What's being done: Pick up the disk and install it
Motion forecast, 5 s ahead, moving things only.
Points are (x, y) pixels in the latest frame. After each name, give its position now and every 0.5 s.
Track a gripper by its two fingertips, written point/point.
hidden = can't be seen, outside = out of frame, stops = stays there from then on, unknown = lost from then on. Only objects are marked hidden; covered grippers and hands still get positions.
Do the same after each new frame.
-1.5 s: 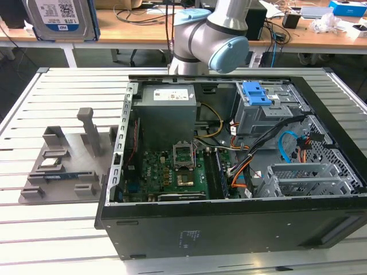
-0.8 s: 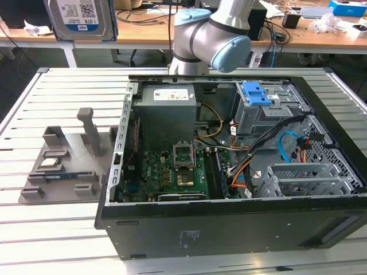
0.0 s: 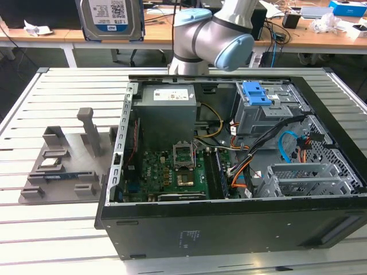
hard disk in blue caddy: (109, 2) (124, 2) (138, 2) (153, 2) (169, 2) (184, 2) (199, 2) (214, 2) (223, 2) (233, 2) (243, 2)

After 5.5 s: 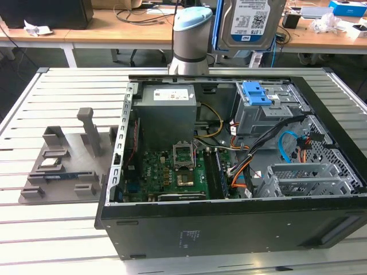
hard disk in blue caddy: (252, 2) (253, 3) (255, 3) (256, 3) (258, 4) (259, 4) (261, 6) (263, 7) (265, 9) (267, 11) (269, 14)
gripper: outside outside outside outside outside outside outside outside outside outside/(262, 0) outside/(264, 2)

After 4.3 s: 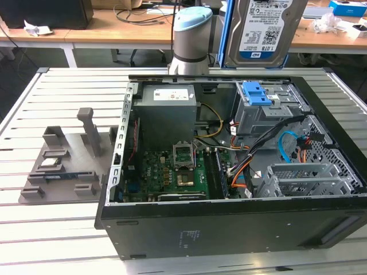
hard disk in blue caddy: (266, 10) (268, 13) (271, 16) (273, 19) (276, 24) (280, 28) (283, 31) (285, 33) (286, 40) (287, 48) (287, 55)
gripper: outside outside/(263, 2) outside/(265, 4) outside/(268, 7) (265, 4)/(272, 11) (267, 6)/(275, 15) (269, 9)/(277, 17) (271, 11)/(280, 20) (276, 18)/(285, 28) (276, 27)/(285, 37) (275, 36)/(283, 47)

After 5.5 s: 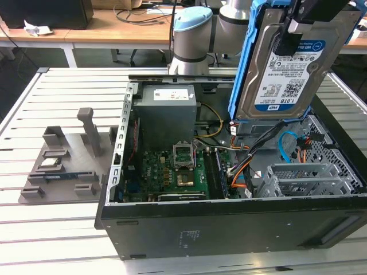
hard disk in blue caddy: (288, 63) (287, 68) (286, 74) (285, 79) (284, 85) (284, 90) (290, 97) (298, 105) (306, 112) (315, 116) (323, 118)
gripper: (274, 40)/(282, 51) (272, 47)/(281, 58) (271, 53)/(279, 65) (271, 57)/(279, 69) (270, 63)/(277, 75) (270, 71)/(278, 84) (277, 78)/(285, 91) (285, 89)/(294, 104) (294, 94)/(304, 108) (305, 97)/(315, 111) (313, 98)/(323, 113)

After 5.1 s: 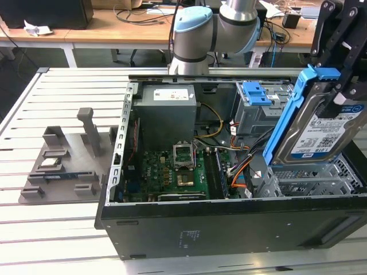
hard disk in blue caddy: (325, 118) (331, 120) (333, 122) (334, 125) (335, 127) (335, 129) (336, 132) stops
gripper: (314, 99)/(325, 113) (319, 100)/(330, 114) (321, 103)/(332, 117) (322, 106)/(333, 120) (323, 107)/(334, 121) (323, 110)/(333, 124) (324, 114)/(335, 128) stops

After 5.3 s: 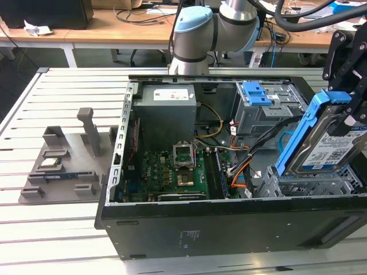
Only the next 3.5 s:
hard disk in blue caddy: (335, 135) (332, 138) (329, 141) (325, 145) (322, 148) (319, 152) (317, 154) (316, 156)
gripper: (324, 117)/(334, 131) (321, 117)/(331, 131) (319, 120)/(329, 133) (315, 127)/(324, 140) (313, 130)/(321, 144) (310, 134)/(318, 148) (307, 138)/(315, 152) (307, 139)/(314, 153)

